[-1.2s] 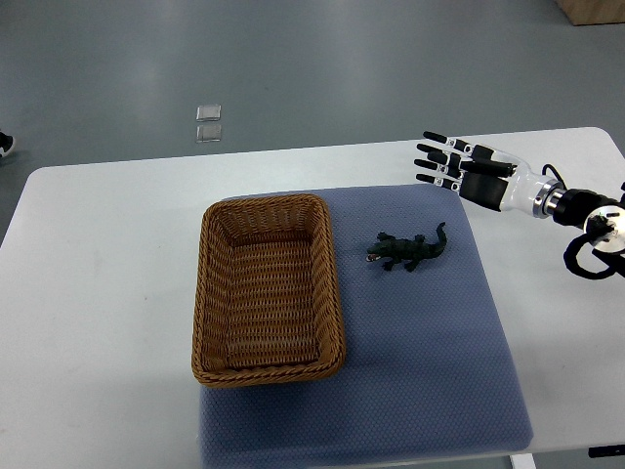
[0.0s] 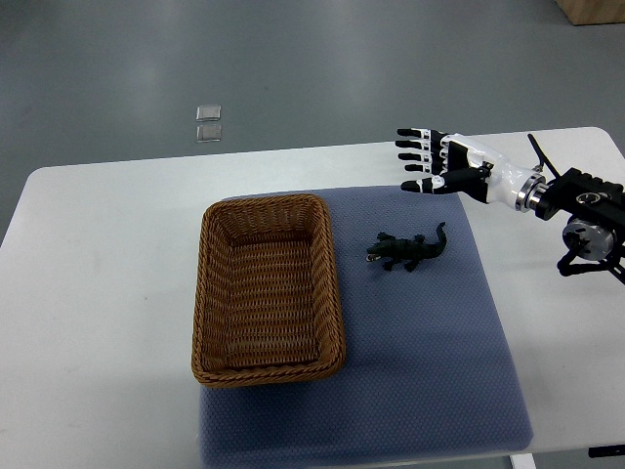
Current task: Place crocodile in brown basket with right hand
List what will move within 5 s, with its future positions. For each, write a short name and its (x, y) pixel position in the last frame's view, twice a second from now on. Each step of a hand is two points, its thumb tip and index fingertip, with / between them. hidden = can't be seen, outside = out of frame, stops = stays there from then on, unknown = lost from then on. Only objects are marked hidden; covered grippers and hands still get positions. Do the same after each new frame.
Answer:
dark green toy crocodile: (407, 249) (407, 249) (407, 249) (407, 249) (407, 249) (407, 249) (407, 249) (406, 247) (405, 237) (402, 224) (382, 202)
white and black robot hand: (402, 186)/(397, 132) (396, 209)/(371, 146) (406, 236)/(349, 185) (422, 248)/(354, 211) (426, 254)/(358, 221) (428, 258)/(362, 227) (428, 261)/(367, 232) (426, 261)/(374, 234) (423, 251)/(375, 224) (418, 235)/(374, 211) (399, 214)/(356, 190)

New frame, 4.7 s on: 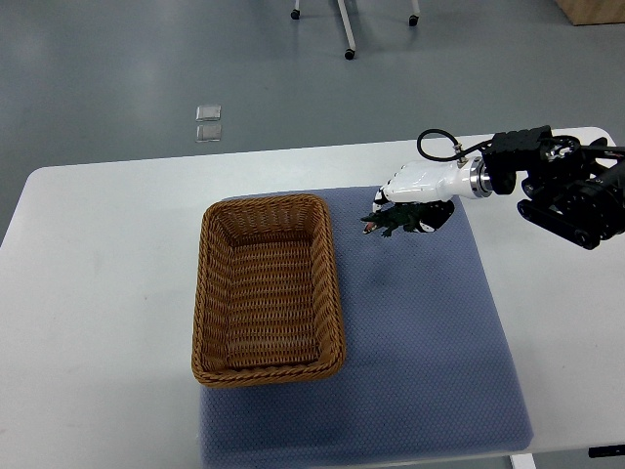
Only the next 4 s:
dark green toy crocodile: (400, 218) (370, 192) (317, 187) (247, 250) (251, 292) stops
white and black robot hand: (416, 229)/(374, 206) (388, 205)/(343, 179) (339, 200)/(290, 174) (279, 250)/(215, 232) (306, 266)/(230, 240) (336, 200)/(300, 150) (370, 163)/(354, 104) (410, 168)/(382, 122) (441, 172)/(405, 137)

